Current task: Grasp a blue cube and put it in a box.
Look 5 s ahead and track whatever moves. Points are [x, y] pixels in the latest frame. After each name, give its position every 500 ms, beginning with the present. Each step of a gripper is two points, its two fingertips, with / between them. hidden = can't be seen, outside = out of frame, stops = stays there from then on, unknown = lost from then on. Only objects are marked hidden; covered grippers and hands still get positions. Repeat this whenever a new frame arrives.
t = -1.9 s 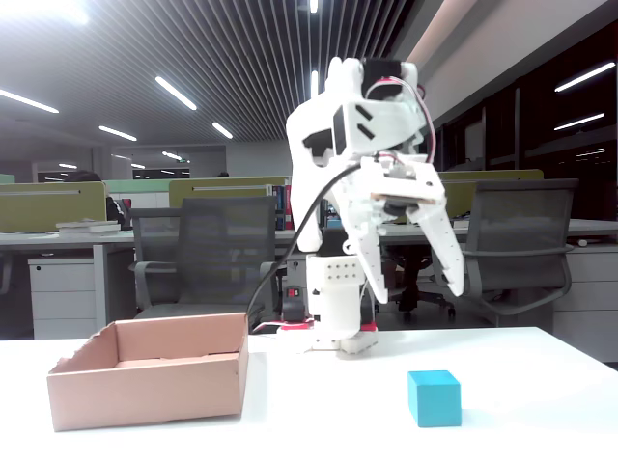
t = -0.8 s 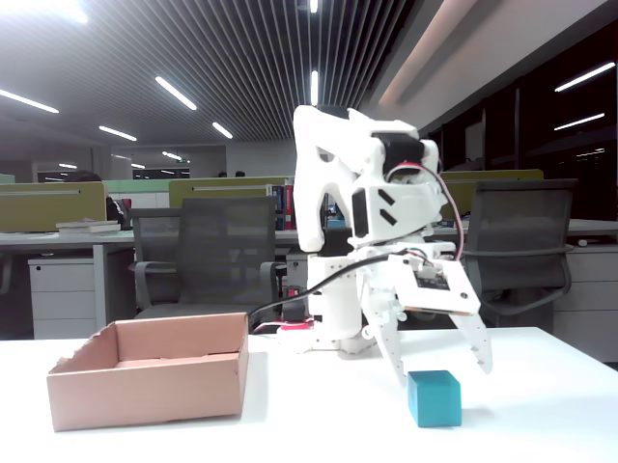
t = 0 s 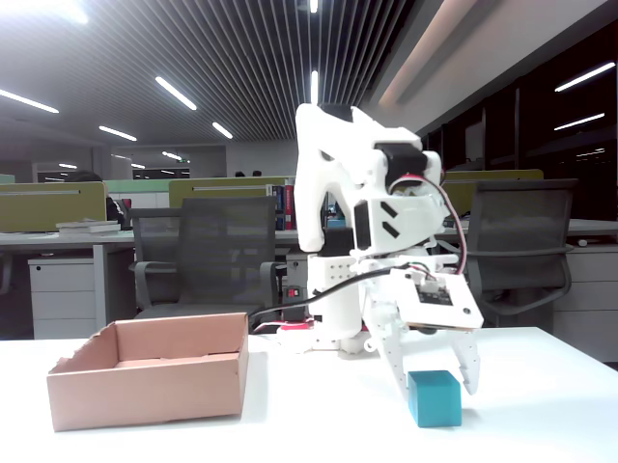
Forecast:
blue cube: [435, 398] [435, 398] [431, 397] [426, 383] [408, 340] [336, 289] [224, 275] [173, 287] [172, 314] [179, 344] [185, 368]
white robot gripper: [407, 399]/[472, 394] [409, 401]/[463, 396] [406, 399]/[458, 395] [401, 386]/[453, 381] [381, 342]/[436, 339] [309, 288]/[363, 289] [210, 274]/[235, 276] [170, 285]/[172, 290] [171, 312]/[174, 319] [179, 341]/[187, 352] [185, 362]/[197, 376]

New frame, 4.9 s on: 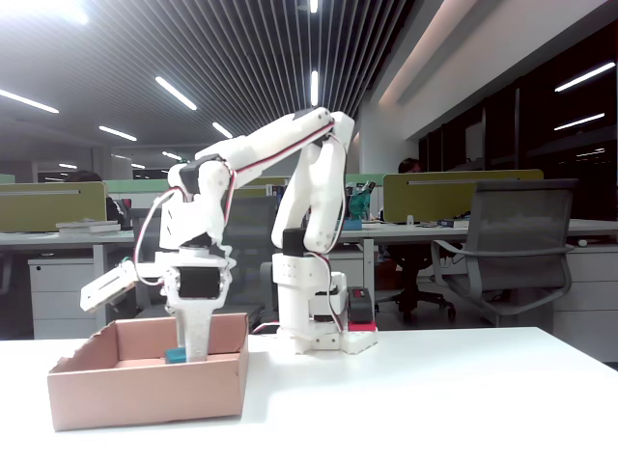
white robot gripper: [185, 365]/[197, 378] [184, 351]/[197, 365] [180, 331]/[194, 344] [167, 285]/[177, 289] [186, 276]/[199, 279] [206, 284]/[225, 286] [212, 304]/[231, 308] [215, 326]/[232, 333] [214, 333]/[230, 341] [212, 336]/[228, 344] [210, 340]/[226, 348]

